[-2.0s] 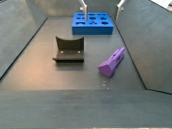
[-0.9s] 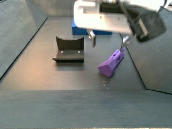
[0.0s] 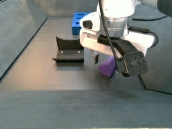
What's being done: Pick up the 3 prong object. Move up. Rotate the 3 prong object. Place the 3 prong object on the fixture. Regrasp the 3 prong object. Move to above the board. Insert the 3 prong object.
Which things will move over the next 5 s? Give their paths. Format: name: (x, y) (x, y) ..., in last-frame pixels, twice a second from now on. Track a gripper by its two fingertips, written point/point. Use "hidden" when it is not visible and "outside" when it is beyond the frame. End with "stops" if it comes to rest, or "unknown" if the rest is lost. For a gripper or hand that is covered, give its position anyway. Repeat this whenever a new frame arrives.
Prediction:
purple three-prong object: (112, 63) (112, 63) (112, 62) (113, 61) (114, 59) (115, 48) (118, 34) (121, 36) (125, 39) (128, 41) (128, 44)
gripper: (97, 63)/(118, 71) (97, 66)/(117, 74) (102, 67)/(111, 71) (104, 67)/(112, 70) (104, 65)/(113, 69) (105, 53)/(115, 56) (106, 40)/(116, 43) (107, 40)/(115, 45) (109, 40)/(113, 45) (110, 40)/(111, 46) (112, 40)/(109, 45)

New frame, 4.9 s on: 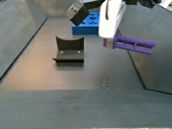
purple three-prong object: (129, 44) (126, 46) (123, 48) (119, 50) (115, 52) (112, 62) (110, 68) stops
gripper: (112, 40)/(110, 45) (113, 40)/(108, 45) (115, 41)/(107, 44) (116, 42)/(106, 43) (116, 43)/(106, 44) (113, 55)/(104, 55) (117, 61)/(97, 62) (119, 52)/(98, 53) (123, 39)/(100, 40) (121, 39)/(101, 44) (118, 37)/(104, 46)

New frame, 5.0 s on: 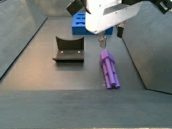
gripper: (118, 37)/(104, 46) (115, 36)/(107, 48) (111, 36)/(112, 48) (107, 36)/(116, 48) (104, 37)/(119, 47) (102, 38)/(122, 46) (100, 40)/(123, 44) (100, 42)/(123, 42) (100, 47)/(122, 47) (99, 57)/(119, 57) (103, 62)/(111, 62)

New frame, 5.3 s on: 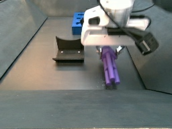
purple three-prong object: (110, 65) (113, 56) (116, 43) (114, 22) (103, 6) (89, 1) (78, 2) (73, 12) (70, 16) (71, 20) (71, 30)
gripper: (103, 58)/(112, 58) (104, 50)/(114, 50) (106, 37)/(117, 37) (108, 21)/(120, 21) (94, 7)/(105, 7) (82, 1)/(93, 2) outside/(84, 1) (66, 9)/(75, 10) (66, 8)/(75, 8) (66, 7)/(75, 7) (67, 20)/(76, 20)

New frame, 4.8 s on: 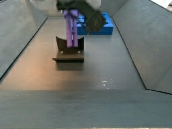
purple three-prong object: (71, 25) (71, 38) stops
gripper: (67, 14)/(76, 13) (67, 28)/(76, 28) (67, 30)/(76, 30) (62, 28)/(80, 28) (59, 12)/(80, 13) outside outside outside outside outside outside

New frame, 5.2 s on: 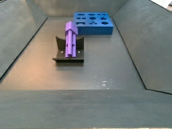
purple three-prong object: (71, 39) (71, 39) (71, 39) (71, 39) (71, 39) (69, 34) (68, 19) (67, 6) hidden hidden hidden
gripper: outside outside (58, 5)/(80, 4) (60, 22)/(80, 21) (61, 33)/(80, 33) (66, 32)/(74, 31) (65, 17)/(73, 16) (63, 1)/outside outside outside outside

